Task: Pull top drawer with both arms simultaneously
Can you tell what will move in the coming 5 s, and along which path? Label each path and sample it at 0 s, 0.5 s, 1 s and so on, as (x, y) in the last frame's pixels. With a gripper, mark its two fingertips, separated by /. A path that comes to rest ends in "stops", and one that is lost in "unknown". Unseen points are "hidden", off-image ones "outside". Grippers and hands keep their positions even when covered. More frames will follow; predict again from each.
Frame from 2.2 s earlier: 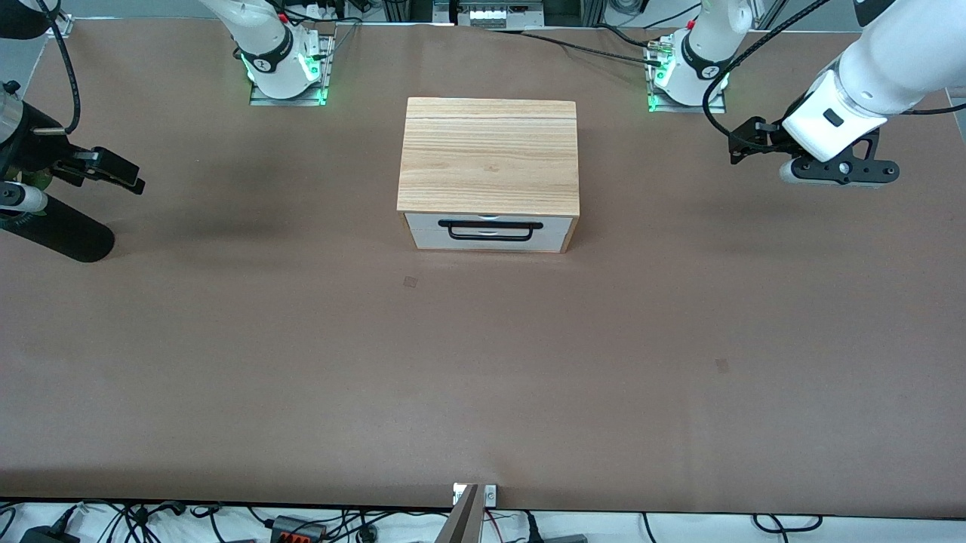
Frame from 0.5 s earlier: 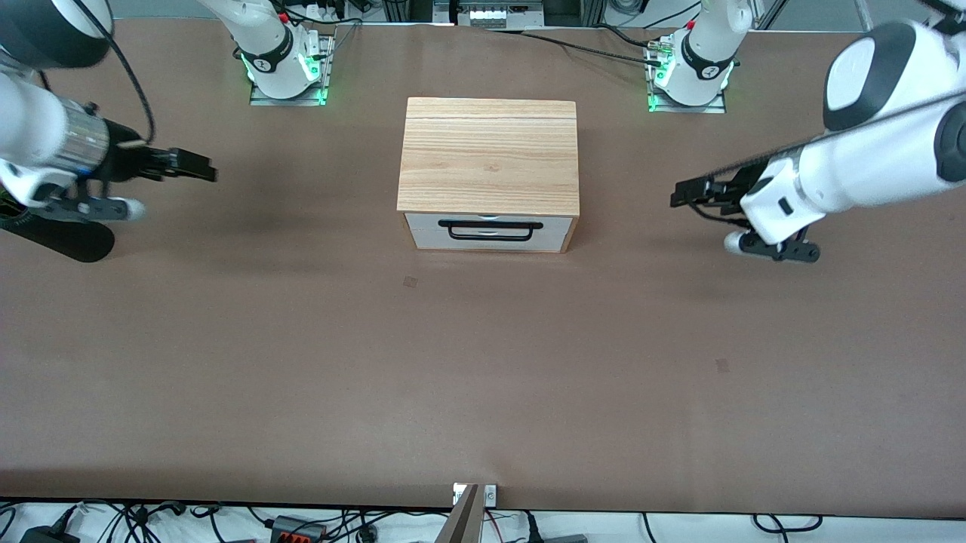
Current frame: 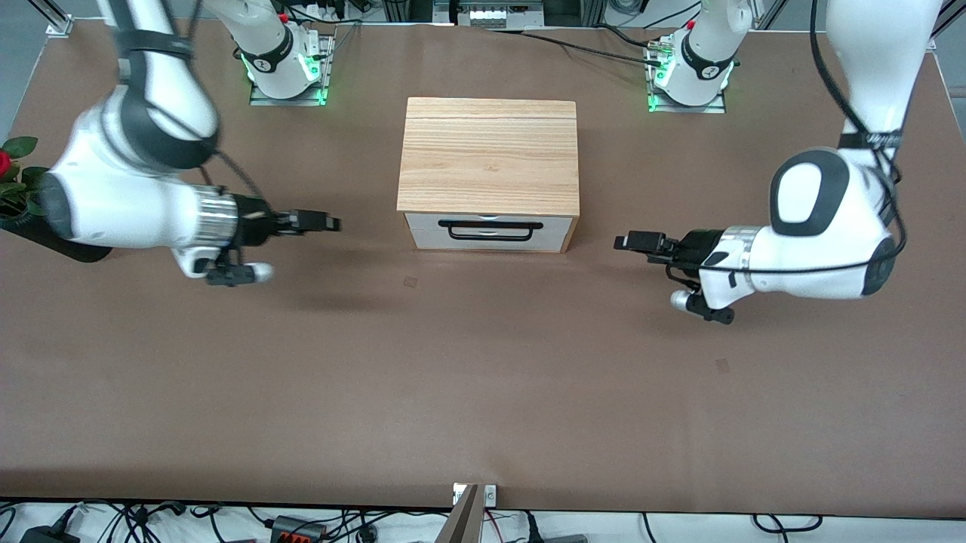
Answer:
robot's left gripper: (616, 243)/(646, 257) (583, 259)/(600, 277) (551, 258)/(557, 274) (529, 243)/(531, 253) (515, 230)/(516, 237) (520, 232)/(521, 235) (520, 232)/(521, 234) (519, 235)/(520, 238) (521, 253)/(522, 257) stops
robot's right gripper: (303, 230)/(337, 226) (389, 249)/(416, 238) (434, 258)/(446, 245) (455, 236)/(454, 219) (460, 236)/(459, 225) (462, 234)/(461, 228) (462, 233)/(462, 229) (461, 234)/(461, 230) (461, 239)/(461, 235) stops

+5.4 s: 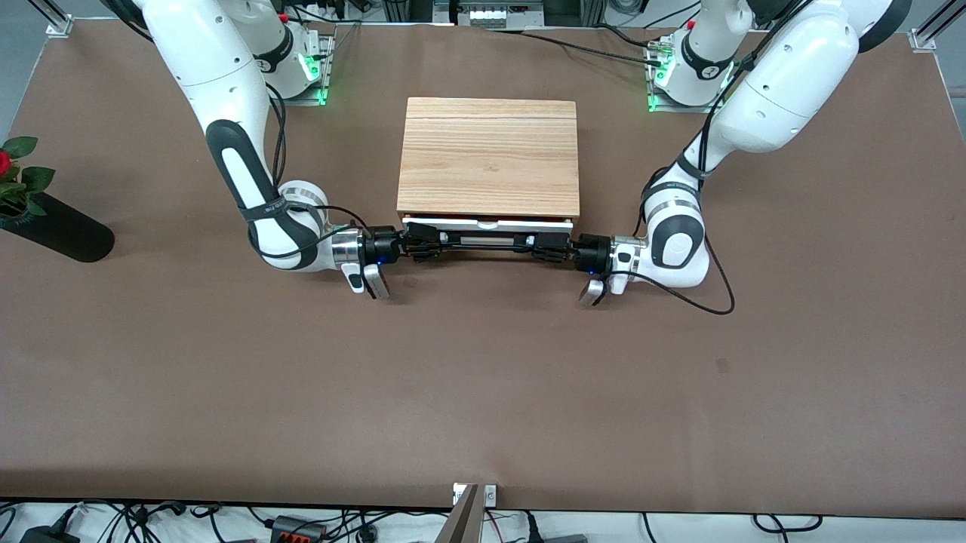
white-fronted wooden drawer with black handle: (489, 180) (489, 183) (489, 187) (489, 193) (490, 204) (491, 214) stops
robot's left gripper: (514, 242)/(514, 248) (513, 243)/(513, 245) (513, 245)/(513, 247) (516, 258)/(516, 260) (516, 270)/(516, 272) (518, 277)/(519, 280) (528, 292)/(530, 304) (544, 293)/(553, 317) (591, 297)/(612, 325) (624, 278)/(653, 307) (666, 271)/(703, 294)
robot's right gripper: (461, 243)/(461, 239) (461, 243)/(461, 239) (461, 245)/(460, 241) (463, 259)/(462, 255) (462, 272)/(462, 268) (457, 284)/(457, 276) (445, 296)/(445, 278) (416, 320)/(428, 304) (331, 332)/(356, 314) (234, 283)/(271, 267) (140, 189)/(195, 189)

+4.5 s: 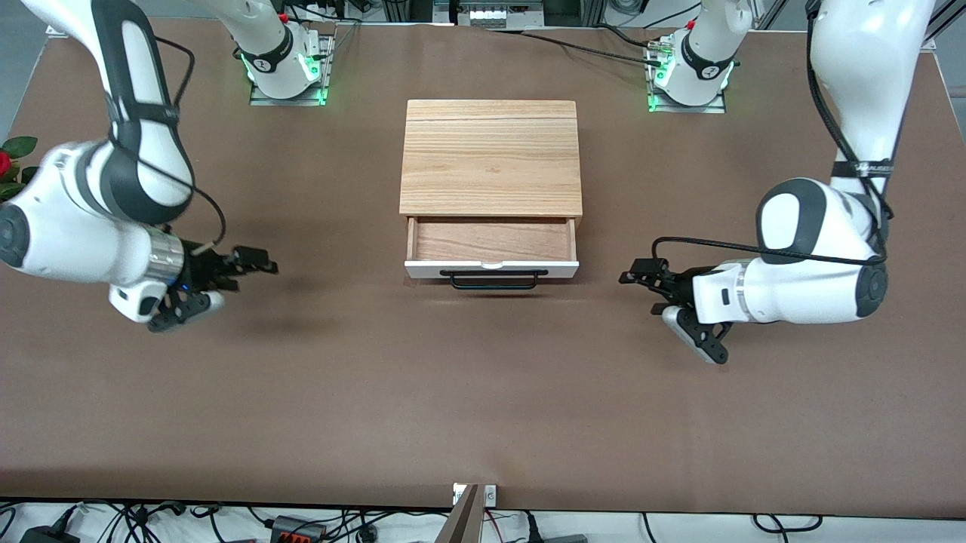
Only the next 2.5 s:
robot's left gripper: (623, 279)/(652, 308) (663, 271)/(699, 294) (737, 247)/(781, 264) (749, 184)/(806, 196) (731, 165)/(788, 173) (733, 165)/(788, 171)
robot's right gripper: (238, 286)/(274, 270) (143, 191)/(198, 191) (73, 165)/(132, 170) (95, 189)/(149, 192) (60, 166)/(116, 173) (76, 178)/(132, 183)

